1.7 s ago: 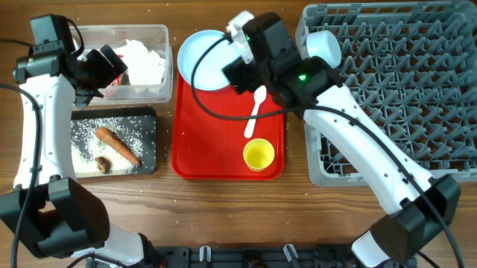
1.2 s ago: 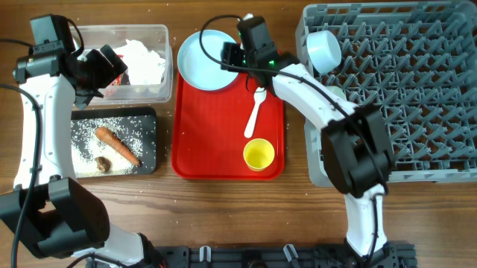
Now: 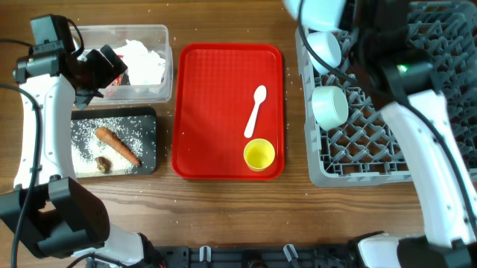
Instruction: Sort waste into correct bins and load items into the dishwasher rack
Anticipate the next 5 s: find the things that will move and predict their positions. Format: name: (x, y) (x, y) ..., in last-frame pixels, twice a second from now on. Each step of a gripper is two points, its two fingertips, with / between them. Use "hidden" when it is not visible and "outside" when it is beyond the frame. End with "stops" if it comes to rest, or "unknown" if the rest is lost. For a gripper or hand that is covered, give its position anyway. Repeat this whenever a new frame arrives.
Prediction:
light blue plate: (316, 7) (344, 39) (372, 71) stops
white plastic spoon: (255, 111) (255, 111) (255, 111) (255, 111) (255, 111) (255, 112) (257, 112) (267, 104) (322, 96) (359, 120) (358, 128)
robot's right gripper: outside (414, 38)/(414, 38) (375, 54)/(412, 37) (258, 50)/(291, 43) (252, 85)/(273, 84) (253, 87)/(268, 85) (262, 92)/(262, 92) (274, 86)/(275, 86) (324, 66)/(324, 66) (402, 109)/(402, 110) (384, 88)/(408, 107)

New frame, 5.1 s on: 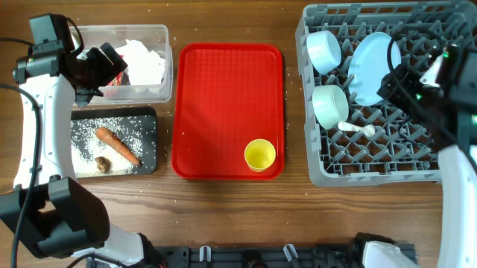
white plastic spoon: (356, 129) (356, 129) (356, 129) (356, 129) (356, 129) (356, 129) (354, 130) (347, 136) stops
yellow cup: (260, 155) (260, 155) (260, 128) (261, 93) (259, 66) (257, 52) (288, 61) (385, 114) (383, 126) stops
robot's left gripper: (97, 89)/(125, 64) (214, 110)/(248, 114) (230, 141)/(257, 150) (242, 145)/(242, 145) (248, 57)/(248, 57) (249, 57)/(249, 57) (244, 60)/(250, 57) (204, 59)/(224, 58) (200, 65)/(221, 64) (194, 65)/(226, 64) (193, 66)/(225, 64)
robot's right gripper: (384, 79)/(412, 96) (378, 80)/(409, 94) (374, 84)/(403, 98) (369, 84)/(398, 97) (299, 53)/(318, 47) (259, 71)/(263, 51) (299, 53)/(304, 48) (390, 121)/(415, 130) (375, 118)/(399, 126) (376, 100)/(417, 116) (393, 98)/(447, 107)

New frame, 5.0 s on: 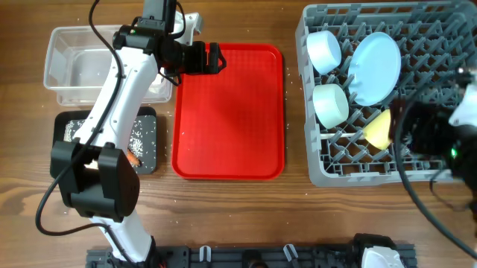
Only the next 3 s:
robot's left gripper: (193, 66)/(225, 64) (193, 66)/(225, 65) (193, 66)/(225, 65) (189, 65)/(222, 65) (134, 94)/(173, 96) (130, 140)/(168, 142) (124, 141)/(163, 143)
robot's right gripper: (393, 98)/(447, 107) (337, 136)/(375, 131) (335, 140)/(374, 134) stops

